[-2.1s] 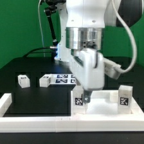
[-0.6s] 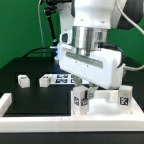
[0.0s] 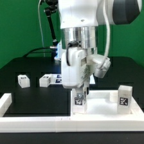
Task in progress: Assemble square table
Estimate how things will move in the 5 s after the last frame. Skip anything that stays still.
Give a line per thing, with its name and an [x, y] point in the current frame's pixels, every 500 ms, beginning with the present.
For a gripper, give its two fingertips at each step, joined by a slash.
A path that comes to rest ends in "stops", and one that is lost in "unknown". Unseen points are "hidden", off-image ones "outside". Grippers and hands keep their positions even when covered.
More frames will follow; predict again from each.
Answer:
gripper: [85, 95]/[82, 98] [86, 94]/[81, 99] [69, 91]/[79, 96] [73, 91]/[96, 94] [67, 94]/[92, 96] [74, 94]/[85, 96] [74, 93]/[81, 96] [82, 95]/[81, 98] [83, 94]/[78, 99] [84, 93]/[75, 101] [91, 85]/[82, 95]

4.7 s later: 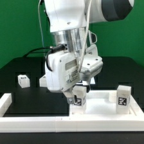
white table leg with tags: [79, 101] [79, 101] [79, 101] [75, 100] [72, 99] [72, 99] [72, 99] [72, 100] [74, 100] stops
white table leg with tags: [124, 100] [124, 100] [124, 100] [120, 100] [116, 100] [116, 100] [116, 100] [116, 100] [118, 100] stops
white square tabletop: [100, 106] [100, 106] [100, 106] [97, 105] [94, 105] [94, 105] [94, 105] [94, 105] [96, 106] stops
gripper: [85, 93]/[74, 102] [90, 86]/[81, 95] [95, 82]/[88, 92] [94, 83]/[92, 92] [90, 83]/[88, 92] [94, 77]/[96, 88] [90, 85]/[90, 93] [93, 94]/[93, 101] [92, 95]/[92, 100] [92, 97]/[92, 98] [92, 97]/[92, 98]

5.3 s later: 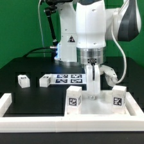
white table leg with tags: [74, 101] [68, 95] [86, 95] [94, 93] [95, 91] [101, 87] [106, 83] [107, 82] [107, 83] [110, 83] [114, 83]
white table leg with tags: [119, 100] [106, 90] [111, 84] [113, 82] [100, 79] [93, 76] [86, 74] [79, 73] [74, 79] [76, 81] [78, 82]
white square tabletop: [96, 106] [82, 99] [84, 98] [87, 96] [77, 94] [79, 94] [80, 93] [80, 96] [83, 100] [92, 101] [100, 102]
gripper: [92, 97]/[92, 98] [73, 92]/[74, 92] [70, 92]/[71, 92] [67, 92]/[68, 92] [54, 91]/[56, 92] [53, 93]/[55, 93] [56, 96]/[57, 95] [63, 103]/[64, 103] [76, 111]/[76, 110] [80, 111]/[80, 111] [102, 110]/[102, 110]

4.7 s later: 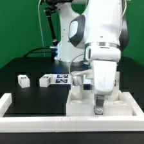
white table leg with tags: [113, 83] [115, 83] [116, 84] [115, 83] [114, 83] [114, 82] [115, 83] stops
white table leg with tags: [77, 82] [79, 83] [79, 84] [79, 83] [79, 82] [80, 80] [79, 82] stops
white square tabletop: [98, 102] [102, 102] [101, 103] [101, 103] [97, 103] [95, 102] [96, 103] stops
gripper: [94, 113]/[94, 113] [102, 110]/[102, 110] [103, 112]/[103, 111] [105, 110]/[102, 110] [111, 110]/[107, 110] [107, 111]/[104, 110] [112, 111]/[108, 111] [121, 106]/[116, 107] [120, 106]/[115, 107] [118, 88]/[115, 91] [100, 69]/[106, 74]

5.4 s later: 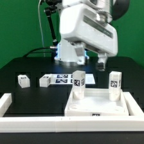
gripper: [83, 64]/[98, 69] [63, 60]/[85, 63] [58, 59]/[79, 62] [32, 58]/[52, 58] [25, 60]/[46, 60] [19, 67]/[40, 65] [26, 73]/[45, 71] [25, 78]/[43, 76] [31, 75]/[49, 73] [34, 76]/[50, 74] [34, 76]/[50, 76]

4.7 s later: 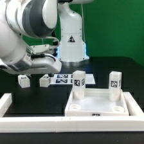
white table leg with tags: [46, 80] [46, 80] [46, 80] [45, 80] [45, 80] [46, 65] [46, 62] [45, 55] [66, 56] [96, 60] [112, 63]
gripper: [34, 76]/[50, 76] [35, 77]/[50, 77] [38, 79]/[52, 80] [41, 79]/[49, 80] [42, 79]/[48, 80] [41, 64]/[48, 64] [42, 64]/[50, 63] [42, 52]/[50, 51] [52, 52]/[61, 52] [94, 58]/[105, 57] [107, 61]/[118, 60]

